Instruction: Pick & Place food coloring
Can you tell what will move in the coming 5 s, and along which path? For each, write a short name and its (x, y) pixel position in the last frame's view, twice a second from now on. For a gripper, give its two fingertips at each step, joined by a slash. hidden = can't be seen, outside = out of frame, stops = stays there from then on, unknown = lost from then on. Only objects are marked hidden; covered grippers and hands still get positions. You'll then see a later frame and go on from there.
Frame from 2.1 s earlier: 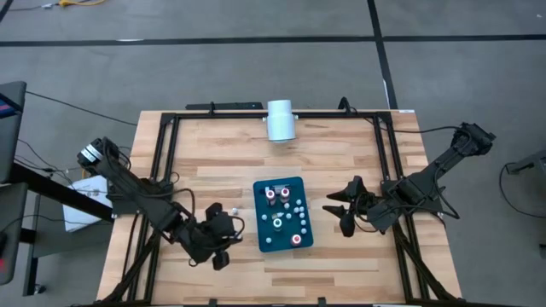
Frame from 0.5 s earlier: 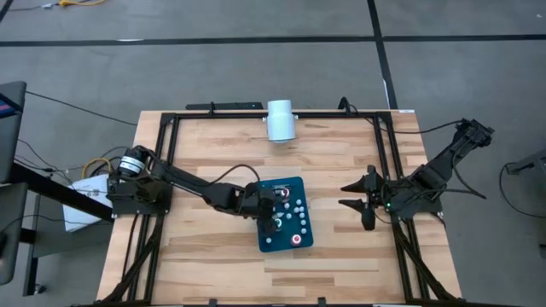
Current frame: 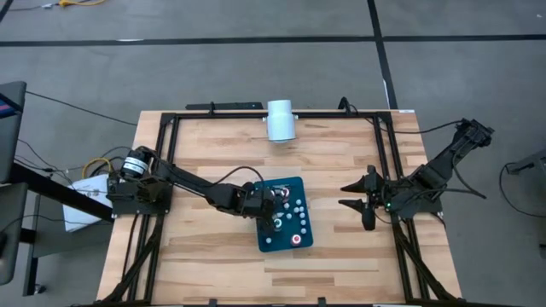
robot's left gripper: (268, 208)/(270, 210) (269, 206)/(271, 209) (268, 205)/(271, 209) (268, 202)/(273, 210) (261, 201)/(266, 208) (237, 201)/(242, 209) (234, 209)/(239, 217) (224, 211)/(229, 219) (224, 212)/(228, 219) (226, 207)/(230, 216) (226, 204)/(231, 215)
robot's right gripper: (339, 201)/(341, 190) (339, 201)/(341, 190) (339, 201)/(341, 190) (339, 201)/(341, 190) (339, 201)/(341, 190) (344, 202)/(346, 191) (359, 197)/(360, 187) (362, 203)/(362, 193) (366, 192)/(365, 184) (367, 199)/(366, 190) (354, 203)/(354, 194)

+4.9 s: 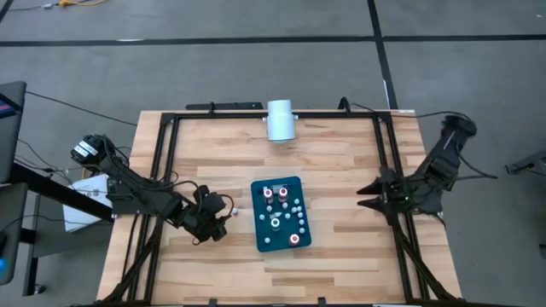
robot's left gripper: (226, 205)/(231, 215) (224, 204)/(230, 216) (227, 206)/(233, 218) (231, 205)/(236, 217) (229, 200)/(235, 212) (230, 201)/(235, 213) (232, 205)/(238, 216) (232, 202)/(238, 213) (231, 199)/(238, 209) (234, 203)/(236, 206) (240, 210)/(242, 212)
robot's right gripper: (358, 202)/(358, 193) (339, 204)/(339, 194) (340, 192)/(340, 183) (348, 189)/(347, 181) stops

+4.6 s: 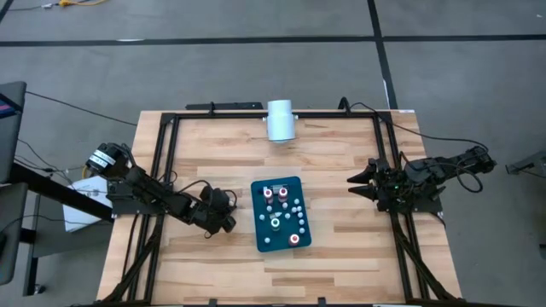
small food coloring bottle: (235, 207) (243, 204) (252, 200) (258, 198) (263, 200) (263, 201) (266, 205) stops
robot's left gripper: (234, 204)/(236, 206) (244, 211)/(245, 214) (255, 197)/(256, 200) (266, 199)/(268, 202) (268, 200)/(270, 202) (265, 202)/(267, 204) (269, 207)/(271, 209) (267, 208)/(269, 210) (266, 211)/(268, 215) stops

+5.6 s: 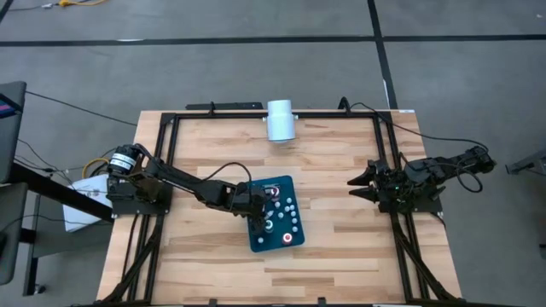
robot's left gripper: (260, 206)/(265, 215) (260, 205)/(265, 215) (261, 203)/(268, 215) (258, 187)/(266, 200) (259, 176)/(268, 191) (248, 177)/(258, 192) (238, 168)/(249, 185) (238, 168)/(248, 184) (259, 179)/(266, 197) (279, 191)/(285, 208) (260, 171)/(265, 186)
robot's right gripper: (349, 192)/(347, 184) (349, 192)/(347, 184) (349, 192)/(347, 184) (349, 192)/(347, 184) (349, 192)/(347, 185) (349, 193)/(347, 185) (349, 194)/(348, 186) (351, 199)/(348, 190) stops

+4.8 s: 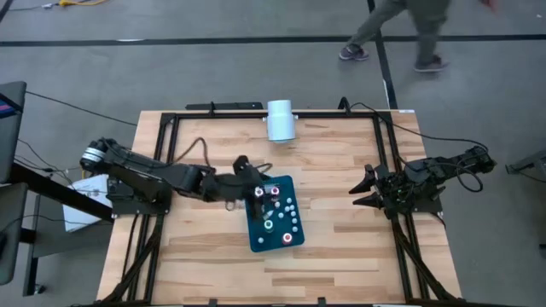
robot's left gripper: (273, 179)/(278, 195) (236, 161)/(241, 176) (214, 158)/(218, 172) (205, 161)/(208, 174) (202, 162)/(204, 175) (206, 166)/(207, 178) (210, 169)/(212, 180) stops
robot's right gripper: (353, 203)/(349, 194) (353, 202)/(349, 194) (352, 202)/(349, 193) (352, 200)/(348, 191) (364, 197)/(359, 188) (367, 200)/(360, 191) (360, 203)/(354, 194) (359, 206)/(353, 196) (352, 210)/(346, 201) stops

